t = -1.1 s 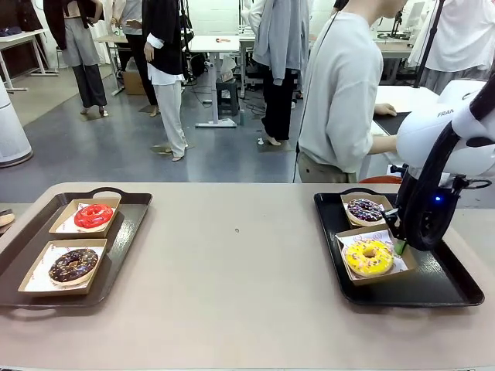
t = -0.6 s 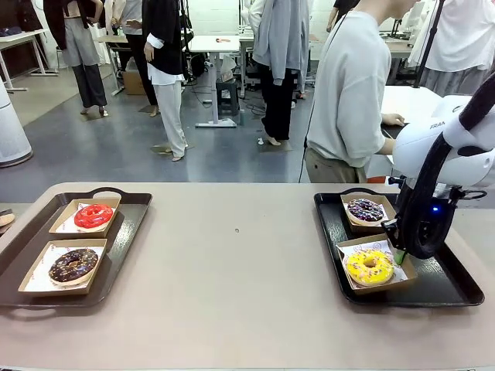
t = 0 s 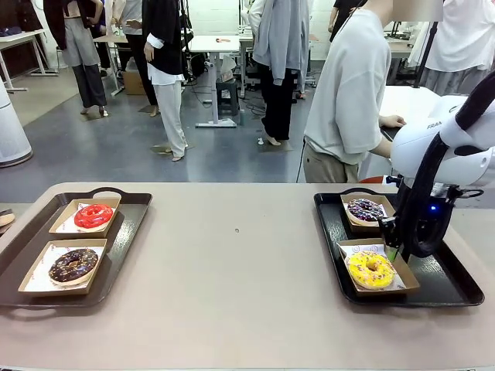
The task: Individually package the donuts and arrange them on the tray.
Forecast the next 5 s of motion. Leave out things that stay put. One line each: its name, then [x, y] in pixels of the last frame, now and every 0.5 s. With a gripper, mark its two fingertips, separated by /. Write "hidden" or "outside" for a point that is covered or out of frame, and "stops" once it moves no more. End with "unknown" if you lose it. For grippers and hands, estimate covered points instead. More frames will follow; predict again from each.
robot's right gripper: [413, 259]/[383, 256] [414, 257]/[383, 254] [424, 246]/[387, 243] [479, 209]/[458, 191] outside outside outside stops

